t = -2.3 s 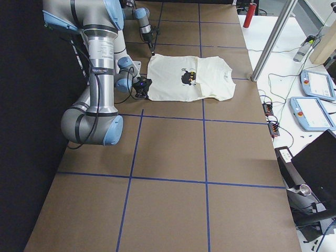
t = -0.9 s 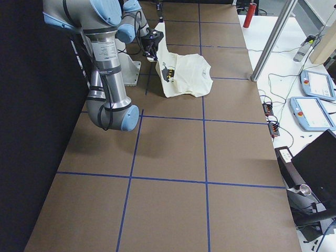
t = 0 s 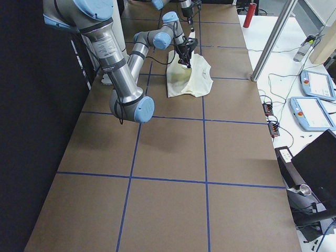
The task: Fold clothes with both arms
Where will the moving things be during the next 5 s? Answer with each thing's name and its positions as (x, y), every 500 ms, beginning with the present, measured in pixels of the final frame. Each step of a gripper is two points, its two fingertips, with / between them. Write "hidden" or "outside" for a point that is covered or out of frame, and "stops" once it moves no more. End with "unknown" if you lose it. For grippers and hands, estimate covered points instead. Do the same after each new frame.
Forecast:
robot's left gripper: (193, 32)/(193, 32) (200, 42)/(200, 42) (203, 46)/(203, 46) (203, 46)/(203, 46) (203, 45)/(203, 47) (195, 40)/(193, 46) (182, 46)/(181, 49) (176, 50)/(175, 53) (173, 53)/(172, 55) (172, 54)/(171, 55) (174, 53)/(174, 53)
robot's right gripper: (189, 68)/(189, 68) (198, 78)/(198, 79) (202, 86)/(202, 87) (205, 90)/(205, 90) (206, 88)/(204, 91) (206, 78)/(202, 87) stops

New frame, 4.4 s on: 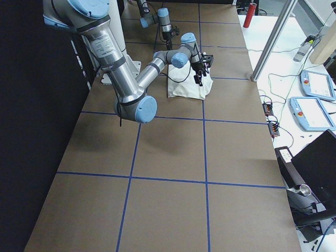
cream printed shirt: (189, 75) (190, 74) (193, 73) (200, 69) (206, 67) stops
robot's left gripper: (172, 54)/(171, 55) (172, 54)/(172, 54) (188, 48)/(187, 48) (213, 49)/(213, 49) (224, 49)/(224, 50) (226, 38)/(225, 43) (224, 34)/(222, 40) stops
robot's right gripper: (205, 77)/(202, 86) (205, 77)/(201, 86) (205, 77)/(201, 86) (205, 77)/(201, 86) (204, 74)/(200, 84) (203, 72)/(199, 82) (204, 74)/(202, 80) (201, 78)/(199, 83) (199, 79)/(197, 84) (199, 80)/(197, 84) (198, 81)/(197, 82)

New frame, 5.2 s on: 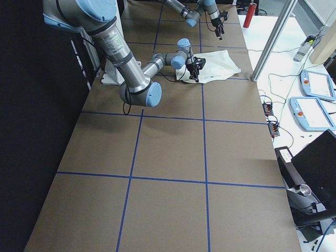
cream printed shirt: (207, 67) (206, 68) (201, 74) (196, 80) stops
robot's right gripper: (198, 82)/(198, 82) (196, 83)/(196, 83) (183, 87)/(183, 87) (178, 86)/(178, 88) (171, 76)/(171, 85) (162, 79)/(164, 86) (160, 83)/(162, 87) (160, 84)/(161, 87) (160, 85)/(160, 85) (163, 82)/(163, 82) (161, 88)/(161, 88)

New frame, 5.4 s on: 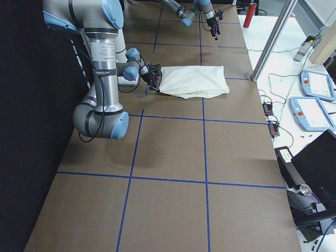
robot's left gripper: (219, 35)/(217, 40) (219, 35)/(217, 41) (218, 36)/(216, 41) (204, 44)/(204, 47) (181, 53)/(182, 54) (169, 62)/(171, 62) (164, 65)/(166, 65) (161, 66)/(163, 67) stops
robot's right gripper: (159, 92)/(159, 92) (158, 92)/(158, 92) (161, 80)/(160, 85) (168, 68)/(165, 80) (170, 65)/(167, 77) stops

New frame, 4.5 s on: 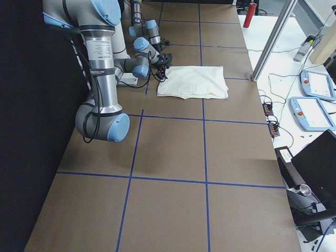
robot's right gripper: (171, 66)/(167, 78) (171, 66)/(167, 78) (171, 67)/(167, 79) (171, 67)/(167, 79) (171, 68)/(167, 79) (171, 70)/(166, 81) (168, 76)/(162, 83) (166, 79)/(159, 85) (166, 82)/(159, 89) stops

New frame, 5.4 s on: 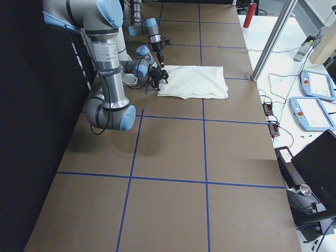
cream printed shirt: (193, 82) (193, 82) (193, 82) (192, 81) (186, 77) (181, 74) (181, 74) (183, 75) (185, 75) (187, 76) (188, 76)
robot's left gripper: (163, 68)/(163, 68) (163, 68)/(163, 68) (163, 68)/(163, 68) (163, 67)/(163, 67) (159, 52)/(159, 52) (156, 42)/(156, 42) (162, 44)/(162, 44) (172, 48)/(172, 48) (182, 51)/(182, 51) (191, 55)/(191, 55) (192, 58)/(193, 58)
robot's right gripper: (167, 84)/(160, 90) (168, 84)/(160, 90) (169, 84)/(161, 89) (167, 86)/(167, 86) (167, 73)/(167, 73) (162, 65)/(162, 65) (169, 67)/(169, 68) (180, 70)/(180, 70) (189, 75)/(189, 75) (194, 78)/(193, 79) (196, 78)/(195, 79)

